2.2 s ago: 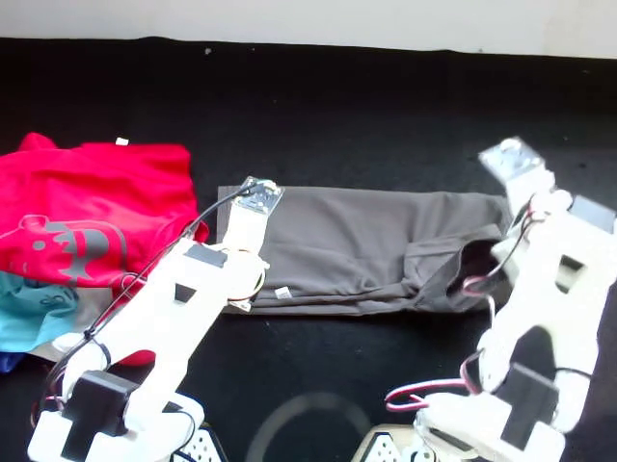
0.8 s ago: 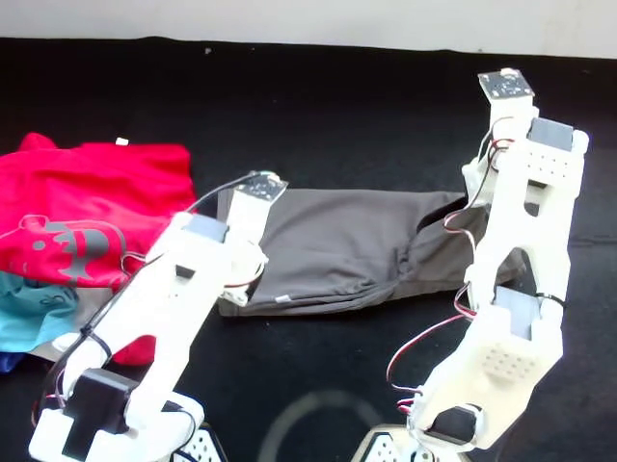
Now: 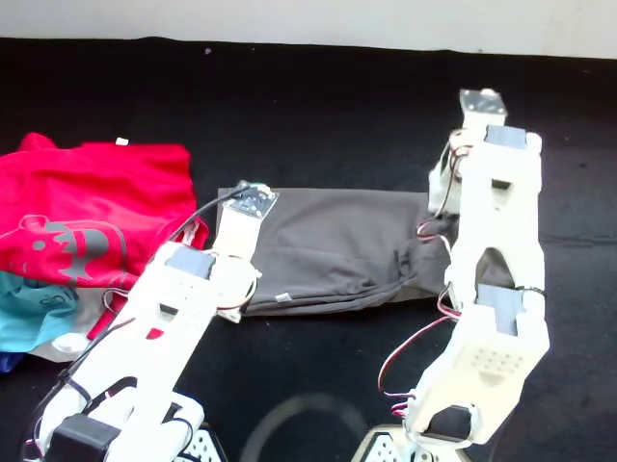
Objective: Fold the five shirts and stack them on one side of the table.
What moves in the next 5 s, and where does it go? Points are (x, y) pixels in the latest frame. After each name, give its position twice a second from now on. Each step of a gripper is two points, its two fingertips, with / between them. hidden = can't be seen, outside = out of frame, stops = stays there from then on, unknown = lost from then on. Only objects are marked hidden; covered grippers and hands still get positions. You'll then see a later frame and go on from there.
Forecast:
gray shirt: (368, 249) (368, 249) (368, 249) (368, 249) (368, 249) (368, 249) (368, 249) (368, 249) (369, 249) (374, 249) (394, 245)
left gripper: (225, 283)/(231, 286) (225, 283)/(231, 286) (225, 283)/(231, 286) (216, 281)/(222, 283) (212, 280)/(218, 282) (198, 263)/(217, 266) (186, 246)/(224, 255) (188, 241)/(234, 251) (206, 244)/(242, 252) (243, 242)/(251, 246) (299, 224)/(306, 228)
right gripper: (450, 215)/(459, 216) (458, 226)/(468, 228) (412, 262)/(422, 262) (425, 239)/(434, 238) (464, 258)/(472, 257) (500, 273)/(509, 274) (516, 252)/(544, 247) (515, 240)/(573, 226) (512, 247)/(570, 233) (521, 263)/(576, 252) (540, 335)/(581, 335)

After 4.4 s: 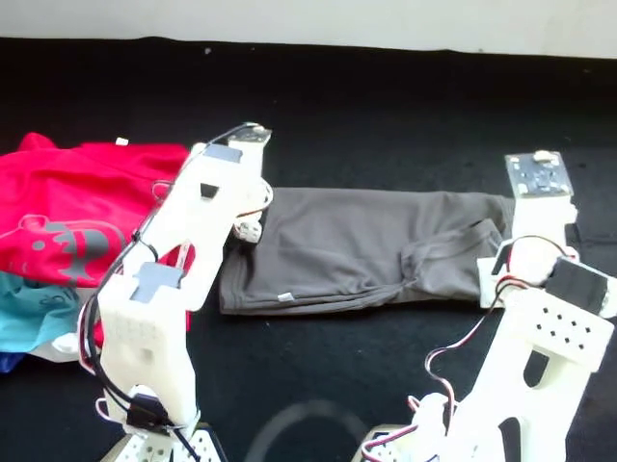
gray shirt: (370, 249) (390, 246) (411, 243) (444, 244) (449, 245) stops
red printed shirt: (104, 236) (104, 236) (104, 236) (104, 236) (104, 236) (104, 236) (104, 236) (100, 238) (80, 247) (53, 254) (40, 256)
turquoise shirt: (43, 294) (43, 294) (43, 294) (43, 294) (43, 294) (43, 294) (43, 294) (44, 287) (47, 254) (36, 234) (29, 228)
white shirt: (77, 318) (77, 318) (77, 318) (77, 318) (77, 318) (77, 318) (77, 318) (75, 316) (65, 306) (56, 300) (52, 298)
dark blue shirt: (72, 265) (72, 265) (72, 265) (72, 265) (72, 265) (72, 265) (72, 265) (73, 259) (78, 229) (66, 221) (59, 221)
left gripper: (231, 245)/(240, 249) (288, 227)/(295, 231) (350, 215)/(357, 219) (451, 237)/(457, 242) (456, 234)/(470, 245) (461, 231)/(484, 248) (390, 177)/(402, 185) (237, 185)/(247, 188) (94, 212)/(105, 211) outside outside
right gripper: (517, 248)/(575, 235) (536, 321)/(580, 318) (552, 384)/(584, 392) (546, 392)/(579, 400) (546, 392)/(579, 400) (546, 392)/(579, 400) (546, 392)/(579, 400) (546, 392)/(579, 400) (546, 392)/(579, 400) (554, 353)/(589, 364) (517, 284)/(561, 291)

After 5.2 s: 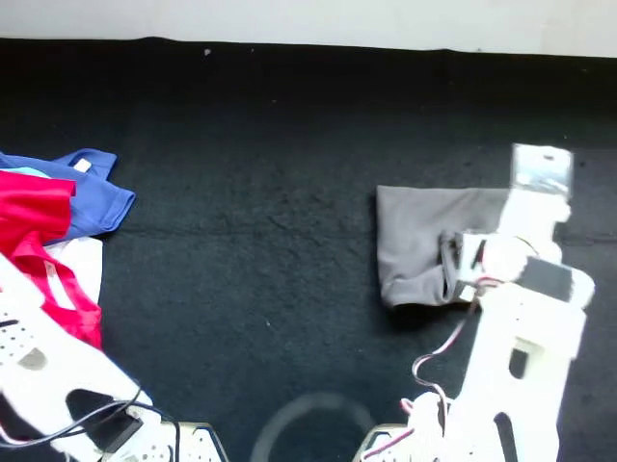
right gripper: (489, 252)/(538, 256) (488, 243)/(526, 246) (488, 234)/(513, 235) (491, 231)/(505, 232) (504, 257)/(517, 258) (518, 282)/(528, 285) (526, 267)/(540, 271) (505, 228)/(529, 233) (483, 202)/(521, 207) (495, 193)/(531, 200) (499, 214)/(532, 221)

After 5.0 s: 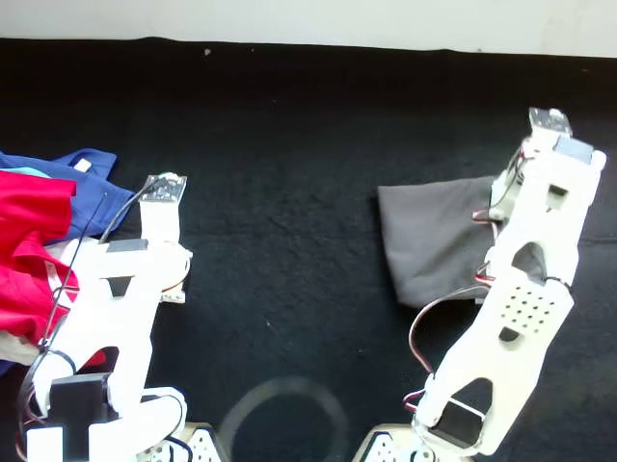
gray shirt: (460, 239) (462, 239) (474, 229) (502, 206) (529, 182) (536, 177) stops
left gripper: (167, 271)/(174, 272) (167, 271)/(175, 272) (168, 271)/(175, 272) (167, 271)/(175, 272) (167, 271)/(175, 272) (167, 271)/(174, 272) (129, 279)/(157, 283) (74, 308)/(125, 307) (82, 297)/(130, 293) (130, 252)/(160, 251) (178, 207)/(190, 209)
right gripper: (499, 214)/(532, 221) (501, 215)/(521, 221) (512, 211)/(524, 215) (536, 197)/(548, 201) (560, 183)/(573, 187) (578, 163)/(604, 169) (592, 147)/(615, 156) (567, 158)/(610, 162) (530, 193)/(587, 191) (501, 233)/(555, 227) (473, 273)/(524, 262)

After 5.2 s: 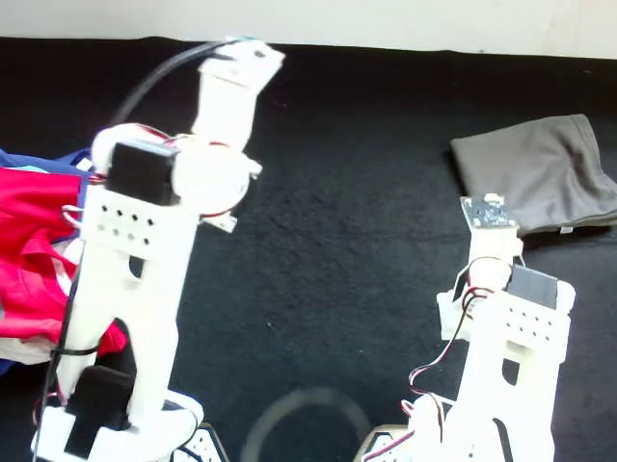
red printed shirt: (44, 256) (44, 256) (44, 256) (44, 253) (97, 239) (234, 280) (265, 291) stops
left gripper: (210, 202)/(219, 205) (100, 298)/(158, 309) (61, 336)/(120, 334) (70, 313)/(88, 312) (212, 232)/(222, 235) (276, 229)/(310, 249) (105, 214)/(162, 218) (45, 275)/(103, 270) (36, 327)/(92, 319) (33, 322)/(89, 314) (22, 306)/(77, 298)
right gripper: (468, 281)/(518, 269) (464, 279)/(514, 267) (456, 278)/(506, 263) (456, 276)/(506, 262) (461, 286)/(510, 273) (475, 292)/(523, 282) (442, 276)/(492, 258) (364, 231)/(410, 211) (299, 198)/(341, 179) (266, 201)/(306, 180) (252, 158)/(282, 127)

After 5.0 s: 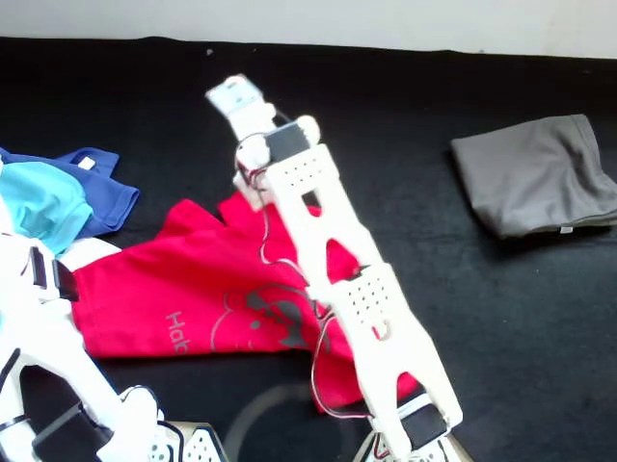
red printed shirt: (265, 291) (265, 291) (287, 267) (306, 251) (314, 265) (314, 269) (314, 269) (314, 269) (318, 250) (334, 191) (334, 155)
left gripper: (22, 306)/(77, 298) (22, 306)/(77, 298) (51, 271)/(108, 272) (87, 228)/(144, 235) (153, 167)/(206, 174) (221, 163)/(257, 170) (224, 164)/(250, 169) (228, 164)/(242, 168) (218, 137)/(227, 140) (172, 87)/(181, 90) (117, 66)/(128, 70)
right gripper: (252, 158)/(282, 127) (260, 166)/(280, 142) (331, 129)/(359, 107) (392, 109)/(428, 87) (410, 154)/(450, 127) (413, 187)/(453, 167) (421, 186)/(463, 166) (428, 185)/(473, 165) (452, 150)/(495, 131) (483, 64)/(513, 57) (517, 11)/(533, 10)

